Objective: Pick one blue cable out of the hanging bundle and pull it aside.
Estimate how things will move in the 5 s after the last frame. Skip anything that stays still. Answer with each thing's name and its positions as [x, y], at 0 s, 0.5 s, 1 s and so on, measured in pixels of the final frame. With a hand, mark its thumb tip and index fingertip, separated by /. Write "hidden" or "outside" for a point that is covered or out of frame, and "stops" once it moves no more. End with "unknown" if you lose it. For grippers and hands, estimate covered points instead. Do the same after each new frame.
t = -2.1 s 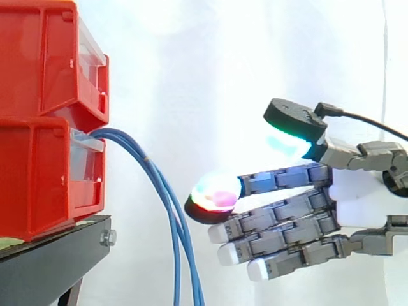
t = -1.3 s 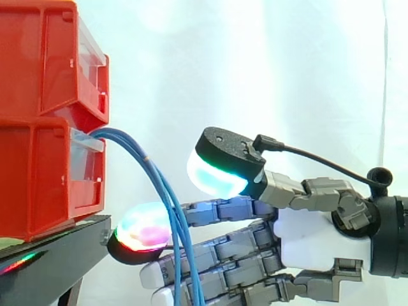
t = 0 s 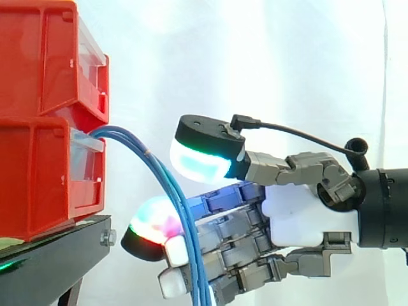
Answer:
blue cable with yellow tie: [173, 188] [178, 182] [180, 178] [180, 173] [178, 169] [189, 170] [209, 168] [214, 161] [208, 162] [203, 166] [184, 174]
blue cable: [173, 194] [179, 185] [180, 183] [179, 180] [177, 177] [189, 176] [211, 171] [218, 165] [214, 169] [210, 170] [194, 170]
blue cable: [180, 192] [187, 182] [189, 179] [187, 175] [184, 172] [196, 174] [215, 171] [221, 163] [217, 166] [215, 171] [205, 175]
five-fingered robot hand: [178, 159]/[142, 212] [168, 131]/[133, 172] [172, 116]/[133, 161] [170, 115]/[131, 150] [164, 123]/[130, 142] [169, 121]/[142, 144] [179, 123]/[162, 147] [186, 121]/[171, 142] [185, 119]/[174, 143] [183, 116]/[180, 143] [187, 120]/[184, 146]

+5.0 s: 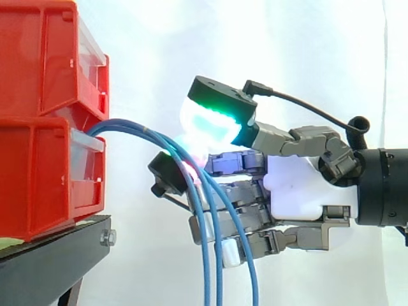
blue cable with yellow tie: [184, 174] [160, 190] [151, 192] [151, 192] [152, 192] [155, 191] [169, 184] [186, 176] [203, 168] [216, 152] [227, 137]
blue cable: [194, 170] [167, 193] [158, 198] [158, 198] [157, 197] [159, 195] [171, 187] [186, 177] [202, 168] [215, 153] [225, 140]
blue cable: [205, 175] [172, 191] [159, 193] [158, 194] [159, 193] [161, 191] [176, 184] [194, 177] [211, 169] [223, 154] [230, 140]
five-fingered robot hand: [187, 120]/[184, 146] [186, 126]/[154, 168] [187, 143]/[150, 195] [174, 174]/[131, 236] [162, 174]/[117, 239] [157, 151]/[115, 213] [161, 143]/[127, 196] [167, 138]/[144, 181] [173, 133]/[160, 167] [183, 118]/[175, 149] [191, 103]/[186, 133]

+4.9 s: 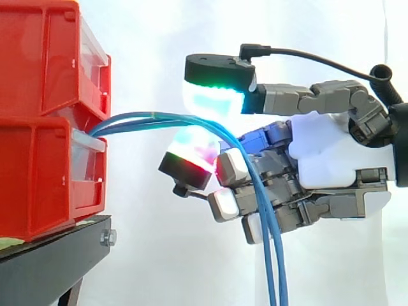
blue cable with yellow tie: [226, 137] [231, 138] [238, 140] [237, 138] [240, 132] [242, 134] [234, 134] [229, 136] [222, 138] [169, 169] [104, 208]
blue cable: [224, 140] [226, 139] [229, 137] [229, 133] [233, 128] [233, 128] [228, 129] [226, 130] [225, 128] [222, 125] [218, 122]
blue cable: [230, 140] [232, 138] [236, 138] [233, 132] [236, 126] [236, 126] [232, 128] [232, 129] [229, 127] [226, 125] [231, 128]
five-fingered robot hand: [191, 103]/[186, 133] [192, 104]/[187, 130] [192, 105]/[187, 129] [195, 101]/[194, 126] [200, 89]/[194, 122] [196, 90]/[194, 122] [194, 96]/[195, 124] [195, 95]/[194, 122] [196, 92]/[190, 119] [195, 94]/[187, 117] [194, 93]/[186, 116]

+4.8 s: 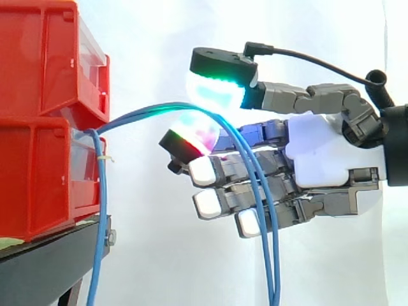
blue cable: [221, 123] [215, 121] [213, 121] [221, 129] [222, 143] [203, 157] [183, 171] [180, 174] stops
blue cable: [225, 123] [239, 135] [239, 138] [235, 137] [247, 141] [251, 134] [255, 126] [255, 122] [254, 121] [255, 119] [257, 115]
five-fingered robot hand: [194, 92]/[187, 116] [194, 93]/[183, 115] [194, 99]/[184, 119] [200, 114]/[197, 131] [214, 123]/[212, 138] [225, 120]/[220, 134] [236, 116]/[228, 129] [237, 100]/[230, 126] [235, 96]/[231, 125] [232, 102]/[232, 121] [233, 96]/[233, 116]

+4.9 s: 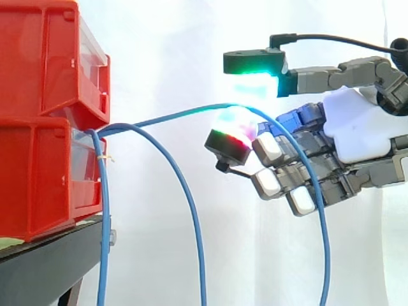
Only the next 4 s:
blue cable: [179, 174] [169, 182] [160, 188] stops
blue cable: [256, 112] [262, 129] [266, 143] [268, 145] [268, 145] stops
five-fingered robot hand: [231, 93]/[231, 112] [241, 108]/[237, 130] [249, 121]/[242, 145] [249, 124]/[244, 147] stops

